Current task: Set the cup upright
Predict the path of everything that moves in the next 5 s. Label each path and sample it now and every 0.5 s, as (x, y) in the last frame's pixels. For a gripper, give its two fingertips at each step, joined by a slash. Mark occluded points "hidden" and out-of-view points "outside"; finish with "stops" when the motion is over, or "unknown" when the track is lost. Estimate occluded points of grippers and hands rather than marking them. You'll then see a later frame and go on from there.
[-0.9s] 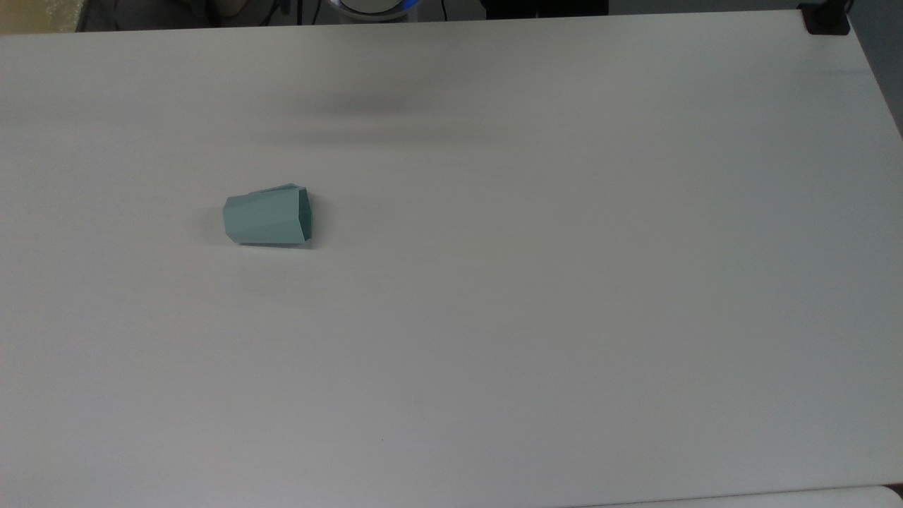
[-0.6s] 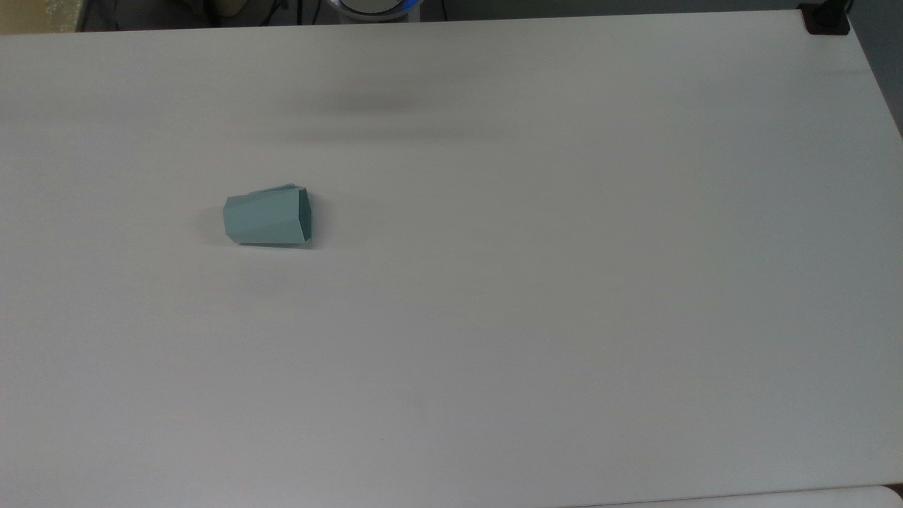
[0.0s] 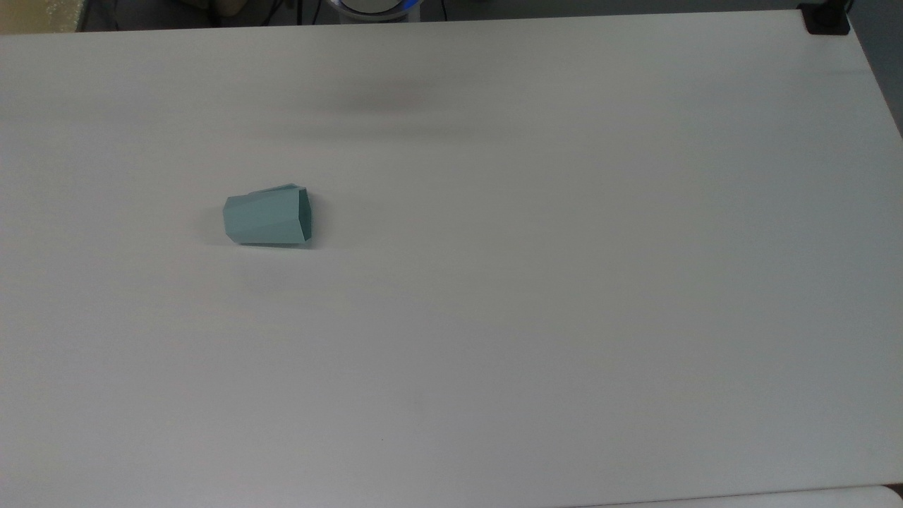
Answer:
teal faceted cup: (269, 216) (269, 216) (269, 216) (269, 216) (269, 216) (269, 216) (268, 216) (265, 213) (292, 180) (323, 130) (346, 137)
black robot gripper: outside (285, 49)/(370, 73) (330, 133)/(387, 168) (320, 167)/(363, 199) (285, 175)/(327, 212) (261, 179)/(301, 214) (257, 195)/(277, 213) (256, 196)/(262, 202) (268, 164)/(275, 169) (293, 121)/(299, 122) (317, 136)/(322, 137)

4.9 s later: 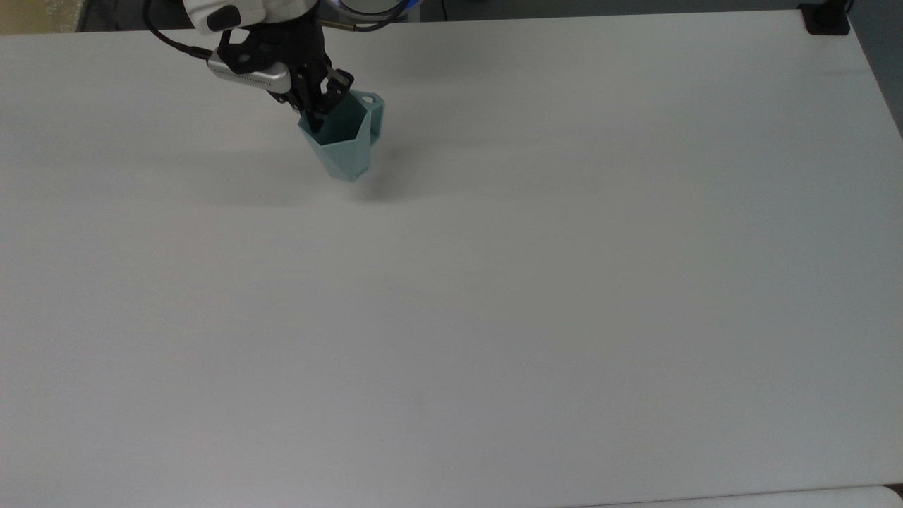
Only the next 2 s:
teal faceted cup: (343, 133) (363, 161) (370, 172) stops
black robot gripper: (313, 131)/(319, 133) (333, 157)/(339, 157) (341, 166)/(347, 166) (344, 170)/(350, 170) (322, 160)/(363, 171)

